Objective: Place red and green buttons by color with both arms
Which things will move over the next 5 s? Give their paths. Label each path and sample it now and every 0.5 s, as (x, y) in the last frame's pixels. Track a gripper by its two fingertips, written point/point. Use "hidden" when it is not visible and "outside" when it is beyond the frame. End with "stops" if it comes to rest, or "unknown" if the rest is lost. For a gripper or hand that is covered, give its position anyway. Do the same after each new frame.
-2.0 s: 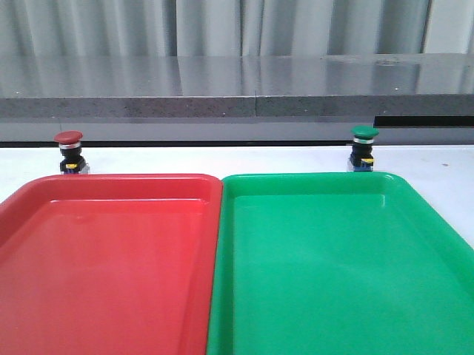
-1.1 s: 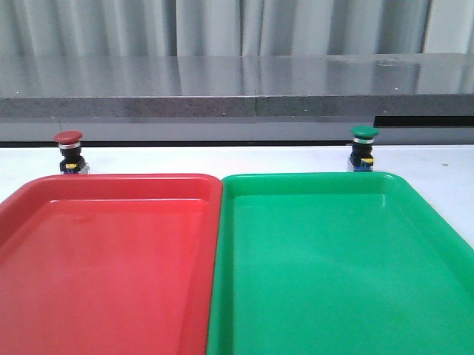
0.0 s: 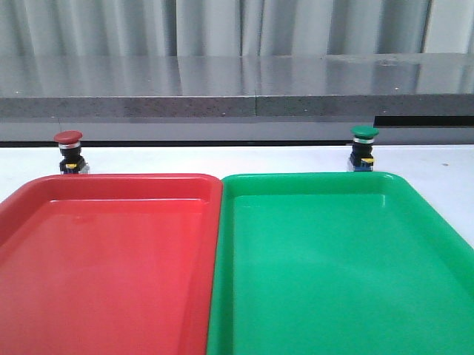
red push button: (71, 154) (71, 154) (71, 154) (71, 154) (71, 154) (70, 153) (68, 133) (82, 107) (103, 151) (101, 190) (101, 203)
robot's left gripper: outside outside outside/(31, 48) (47, 114)/(92, 114) (64, 139)/(105, 139) (72, 147)/(98, 147) (68, 121)/(89, 121) (74, 84)/(97, 80) (109, 141)/(134, 137) (99, 178)/(124, 174) (100, 190)/(127, 186)

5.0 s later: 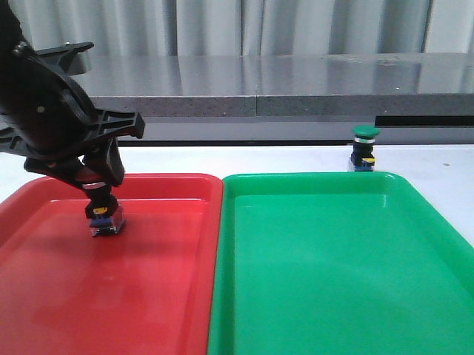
robot's left gripper: (100, 190)/(127, 186) (95, 188)/(143, 181) (25, 59)/(77, 50) outside outside outside outside outside outside stops

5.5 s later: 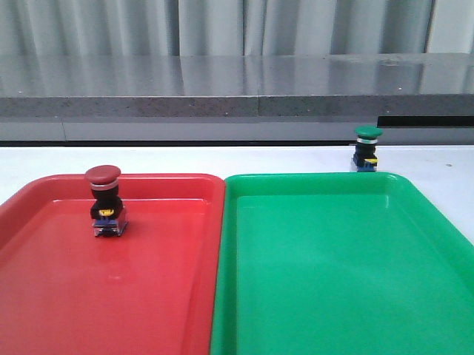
green push button: (363, 150) (363, 150) (363, 150) (363, 150) (363, 150) (363, 150) (362, 150) (362, 149) (372, 105) (349, 119) (326, 179)
robot's right gripper: outside outside outside (428, 62)/outside (361, 84)/(400, 87) (336, 126)/(370, 127) (335, 141)/(368, 142) (341, 141)/(364, 141) (352, 84)/(377, 85) (322, 96)/(350, 101) (305, 163)/(334, 167)

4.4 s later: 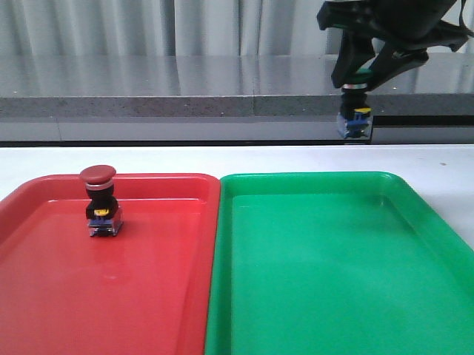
green push button: (355, 104) (325, 177) (330, 186) (339, 204) stops
robot's right gripper: (332, 83)/(359, 87) (302, 155)/(331, 160) (307, 166)/(336, 170) (319, 188)/(349, 191) (313, 189)/(359, 196) (303, 138)/(354, 148) outside outside outside outside outside

